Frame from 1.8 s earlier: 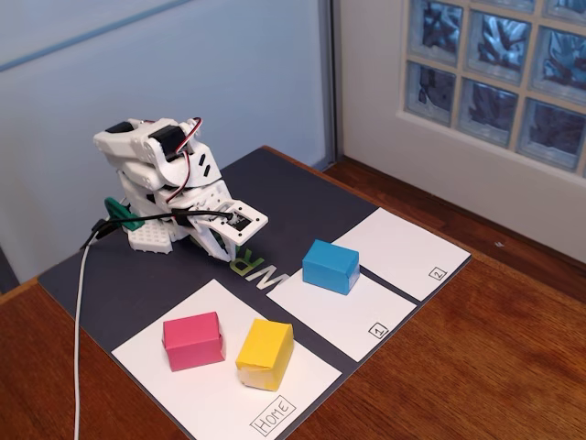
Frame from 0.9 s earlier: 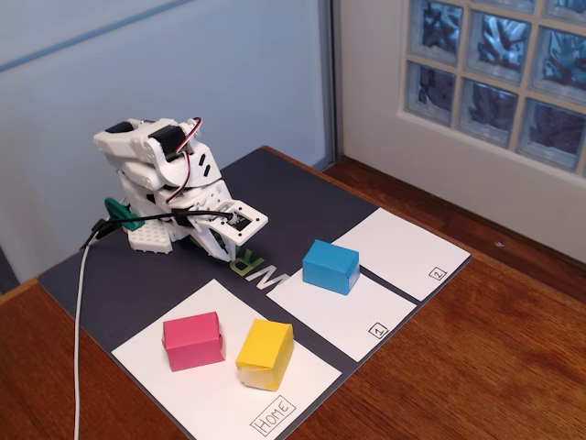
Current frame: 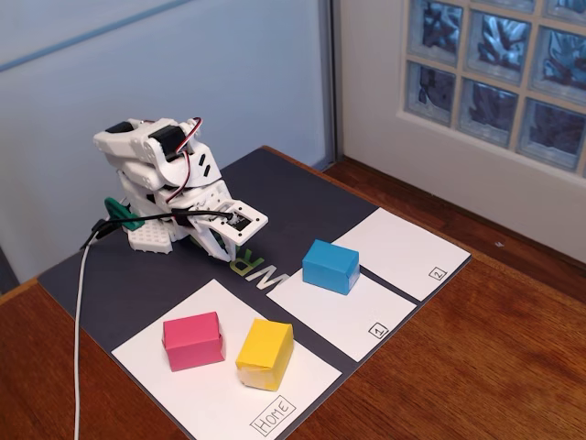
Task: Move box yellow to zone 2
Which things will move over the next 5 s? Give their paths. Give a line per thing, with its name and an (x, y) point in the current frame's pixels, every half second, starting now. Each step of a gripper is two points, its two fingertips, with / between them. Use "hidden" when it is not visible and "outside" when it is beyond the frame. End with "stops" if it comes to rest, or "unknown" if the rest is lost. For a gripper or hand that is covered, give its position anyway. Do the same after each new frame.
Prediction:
gripper: (221, 259)/(221, 259) (221, 259)/(221, 259) (221, 259)/(221, 259) (221, 259)/(221, 259) (224, 256)/(224, 256) (238, 248)/(238, 248) (269, 236)/(269, 236) (280, 253)/(280, 253) (291, 285)/(291, 285) (298, 317)/(276, 314) (303, 326)/(250, 322)

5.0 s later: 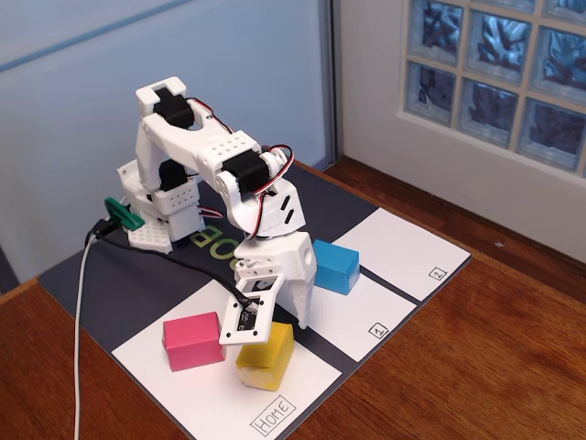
yellow box: (265, 355) (260, 353) (261, 354) (262, 354) (263, 352) (267, 325) (275, 269) (291, 208) (329, 181) (366, 189) (397, 202)
gripper: (303, 326)/(250, 322) (283, 345)/(240, 336) (291, 366)/(248, 358) (290, 369)/(263, 365) (287, 366)/(257, 367) (292, 343)/(260, 352) (286, 271)/(258, 287) (304, 213)/(284, 230) (351, 166)/(336, 184) (372, 192)/(355, 209) (412, 199)/(396, 219)

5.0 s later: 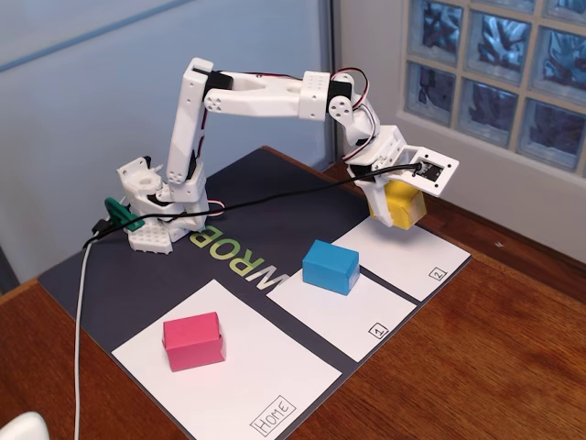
yellow box: (397, 202) (401, 232) (402, 234) (400, 237) stops
gripper: (412, 199)/(396, 219) (417, 229)/(400, 248) (414, 239)/(396, 257) (413, 237)/(389, 264) (416, 237)/(390, 270) (430, 203)/(408, 240) (411, 179)/(395, 209) (367, 192)/(367, 193) (304, 220)/(304, 220) (248, 260)/(248, 260) (237, 270)/(237, 270)

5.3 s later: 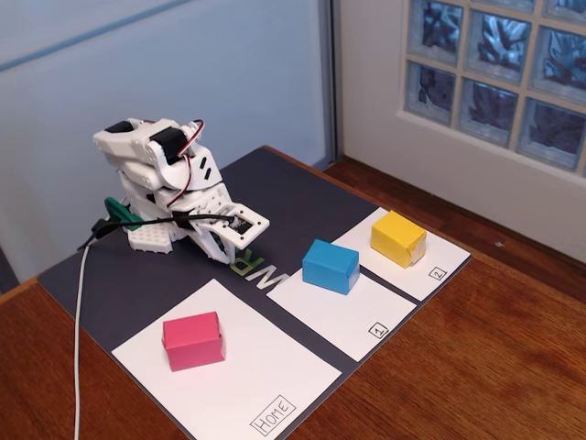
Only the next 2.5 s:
gripper: (225, 262)/(225, 262) (221, 259)/(221, 259) (219, 262)/(214, 265) stops

